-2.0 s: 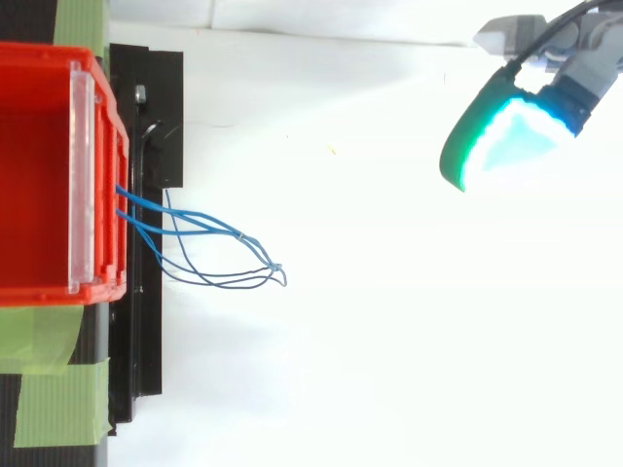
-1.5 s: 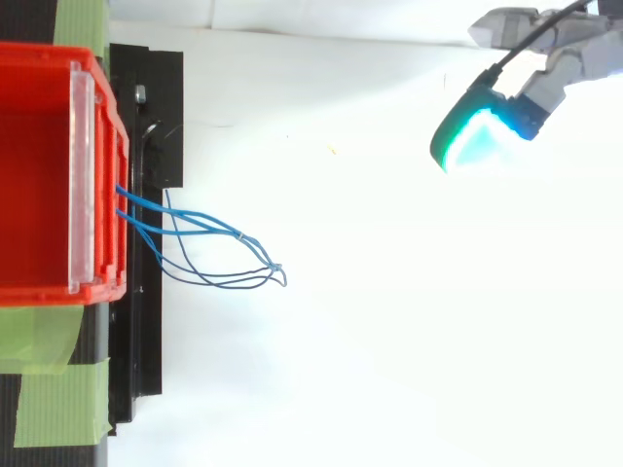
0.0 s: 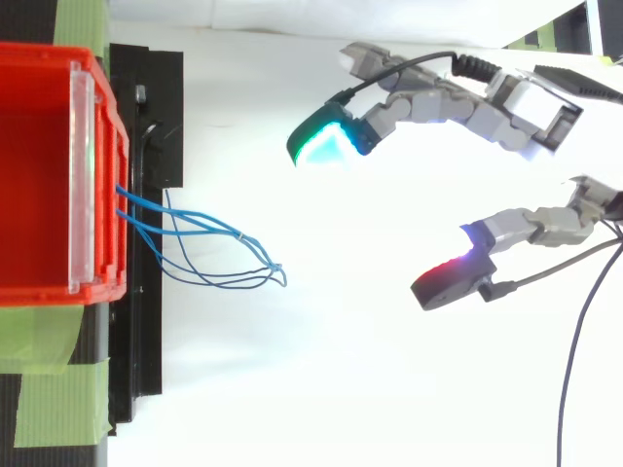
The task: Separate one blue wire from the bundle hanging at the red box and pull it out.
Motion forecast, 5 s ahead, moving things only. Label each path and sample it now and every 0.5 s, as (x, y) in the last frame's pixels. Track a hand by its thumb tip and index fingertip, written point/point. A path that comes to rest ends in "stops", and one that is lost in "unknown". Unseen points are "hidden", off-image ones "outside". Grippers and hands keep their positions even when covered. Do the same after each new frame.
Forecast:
robot hand: (414, 284)/(299, 166) (378, 280)/(285, 157) (340, 285)/(263, 160) (300, 305)/(228, 182) (266, 320)/(204, 206) (265, 334)/(212, 235) (268, 337)/(214, 244) (271, 319)/(224, 236) (272, 301)/(230, 226) (267, 293)/(224, 217) (263, 285)/(219, 208)

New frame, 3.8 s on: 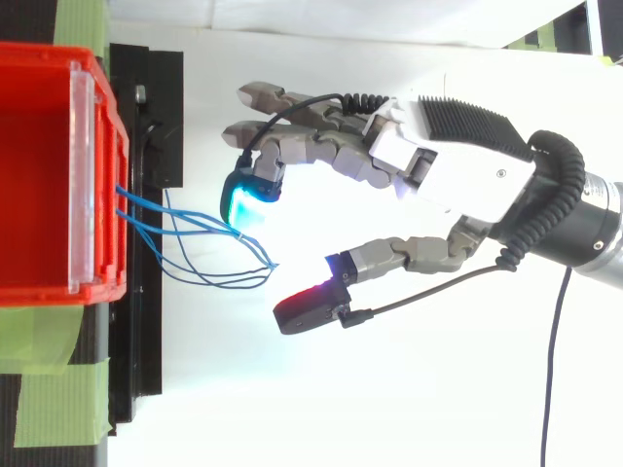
robot hand: (274, 305)/(232, 230) (269, 296)/(226, 221) (265, 288)/(221, 212) (260, 282)/(216, 205) (255, 284)/(213, 208) (249, 287)/(209, 211) (245, 288)/(207, 213) (244, 286)/(211, 216) (237, 289)/(205, 223) (229, 295)/(197, 230) (226, 294)/(193, 231)

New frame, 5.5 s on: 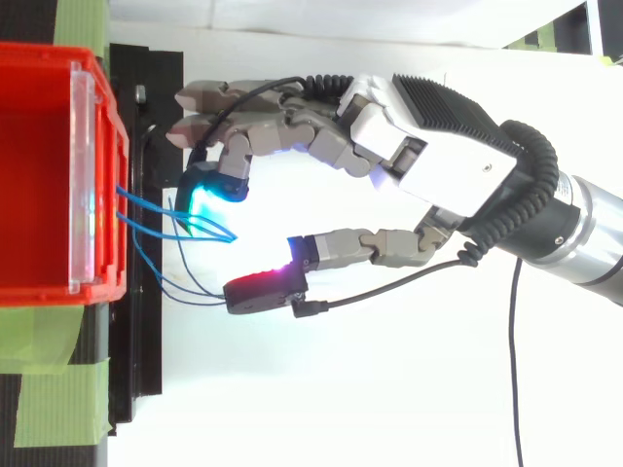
blue wire bundle: (201, 246) (206, 253) (217, 266) (222, 269) (227, 272) (232, 275) (231, 273) (231, 260) (235, 241) (246, 231) (255, 218)
robot hand: (223, 284)/(191, 235) (236, 297)/(197, 259) (250, 305)/(215, 289) (262, 301)/(225, 300) (273, 297)/(235, 312) (284, 294)/(245, 323) (281, 287)/(244, 317) (281, 267)/(246, 295) (282, 249)/(252, 271) (300, 255)/(269, 266) (316, 254)/(285, 254)

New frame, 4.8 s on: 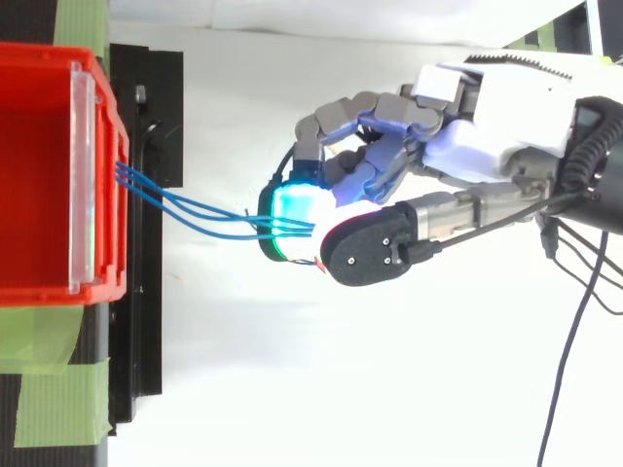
blue wire bundle: (255, 222) (254, 213) (253, 213) (258, 208) (263, 203) (260, 206) (259, 206) (258, 206) (258, 201) (259, 206) (258, 209)
robot hand: (318, 252)/(285, 257) (313, 256)/(285, 250) (311, 258)/(283, 250) (311, 254)/(284, 244) (311, 252)/(284, 240) (317, 271)/(283, 240) (321, 250)/(284, 240) (313, 239)/(285, 241) (312, 248)/(283, 241) (318, 272)/(282, 241) (313, 244)/(281, 241)

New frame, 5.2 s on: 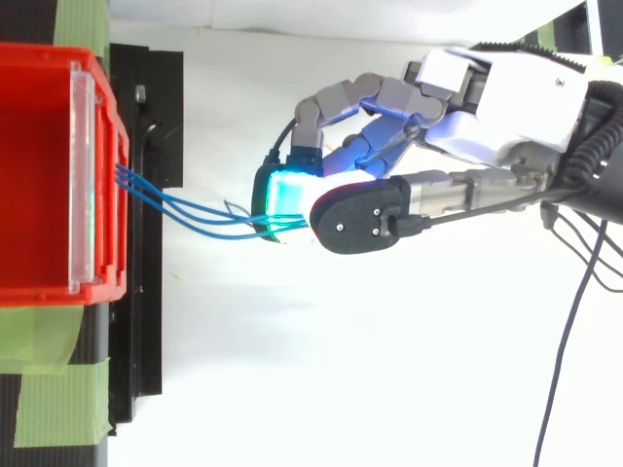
robot hand: (308, 217)/(281, 240) (307, 225)/(282, 240) (311, 233)/(281, 240) (310, 244)/(281, 239) (311, 253)/(280, 239) (313, 263)/(279, 238) (313, 263)/(278, 238) (313, 261)/(279, 237) (323, 265)/(279, 237) (313, 255)/(280, 237) (316, 266)/(281, 238)

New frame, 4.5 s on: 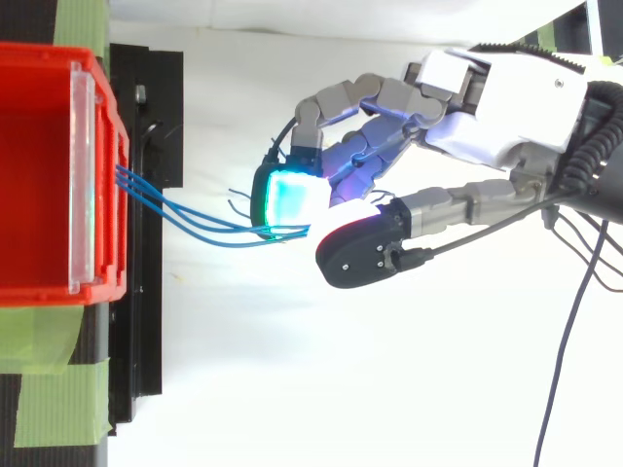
blue wire bundle: (256, 205) (254, 206) (251, 206) (259, 225) (259, 225) (264, 226) (266, 227) (260, 232) (266, 231) (275, 226) (282, 216)
robot hand: (313, 255)/(280, 237) (316, 266)/(281, 238) (318, 277)/(282, 239) (321, 268)/(288, 236) (317, 259)/(290, 235) (313, 258)/(288, 235) (312, 263)/(287, 240) stops

